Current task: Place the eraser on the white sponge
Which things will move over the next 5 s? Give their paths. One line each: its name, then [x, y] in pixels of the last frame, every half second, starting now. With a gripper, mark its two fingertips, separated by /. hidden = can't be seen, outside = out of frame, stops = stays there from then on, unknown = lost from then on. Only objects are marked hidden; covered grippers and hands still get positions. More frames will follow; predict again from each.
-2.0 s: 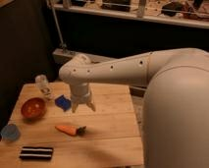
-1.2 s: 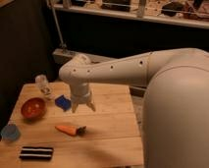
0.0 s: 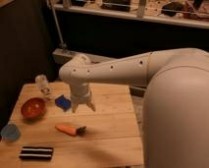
robot's right gripper: [73, 110]/[93, 108] [65, 112]/[86, 107] [48, 124]/[69, 111] [35, 139]/[54, 121] [31, 146]/[49, 126] [31, 146]/[49, 126] [20, 156]/[35, 132] outside/[22, 147] outside/[26, 148] outside/[26, 152] outside/[30, 147]

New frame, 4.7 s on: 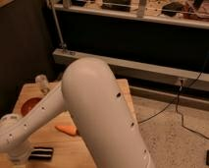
black eraser with white stripes: [36, 154] [36, 154] [36, 154] [36, 154] [36, 154] [36, 153] [37, 151] [42, 138] [48, 124] [57, 118] [65, 114]
robot's right gripper: outside/[26, 152] outside/[32, 144] outside/[28, 148] outside/[32, 146] [25, 166]/[34, 145] [30, 161]/[35, 148] [32, 153]/[33, 152] [39, 136]/[40, 135] [47, 123]/[48, 122] [56, 118]/[57, 117] [62, 112]/[63, 111]

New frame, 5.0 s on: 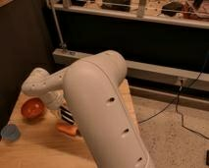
black eraser with white stripes: [65, 114] [65, 110] [66, 107] [67, 104] [67, 103] stops
robot's right gripper: [62, 112]/[63, 111] [65, 107]/[66, 106] [64, 102]/[65, 101] [64, 100]/[65, 99] [64, 99]/[65, 98] [62, 101]/[66, 97] [58, 105]/[71, 93] [57, 107]/[70, 93] [57, 107]/[71, 92] [63, 102]/[77, 87] [71, 98]/[87, 85]

